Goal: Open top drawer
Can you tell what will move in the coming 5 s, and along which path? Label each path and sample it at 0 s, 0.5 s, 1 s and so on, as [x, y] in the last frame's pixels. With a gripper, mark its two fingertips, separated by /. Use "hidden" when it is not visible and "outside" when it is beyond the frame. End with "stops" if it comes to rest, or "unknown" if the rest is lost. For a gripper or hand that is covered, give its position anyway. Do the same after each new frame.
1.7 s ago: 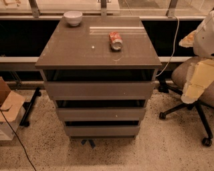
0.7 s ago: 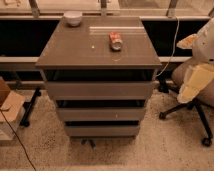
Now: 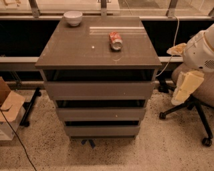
robot gripper with yellow fingers: [167, 52]/[174, 103] [163, 61]/[170, 105] [159, 65]/[166, 106] [155, 66]/[160, 106] [151, 67]/[155, 106] [148, 71]/[149, 108] [144, 71]/[144, 107] [141, 73]/[139, 106] [138, 75]/[136, 105] [137, 78]/[134, 103] [136, 83]/[134, 100]

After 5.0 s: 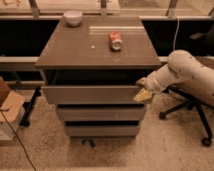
gray top drawer: [100, 79] [100, 81] [99, 82] [99, 83] [100, 83] [100, 84] [99, 87] [99, 90] [99, 94] stops
robot gripper with yellow fingers: [136, 83]/[134, 100] [135, 87]/[135, 100] [135, 90]/[135, 100] [134, 91]/[135, 102] [134, 89]/[136, 108] [134, 90]/[136, 112] [134, 97]/[137, 111] [135, 103]/[138, 113] [138, 107]/[140, 118] [139, 104]/[141, 120] [140, 100]/[146, 130]

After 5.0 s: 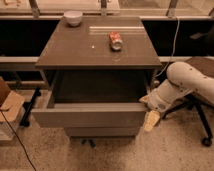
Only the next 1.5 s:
gray top drawer: [99, 93] [99, 95] [99, 101] [99, 102]
robot gripper with yellow fingers: [140, 100]/[146, 130] [140, 106]/[148, 138] [139, 118]/[146, 146] [140, 121]/[143, 143]

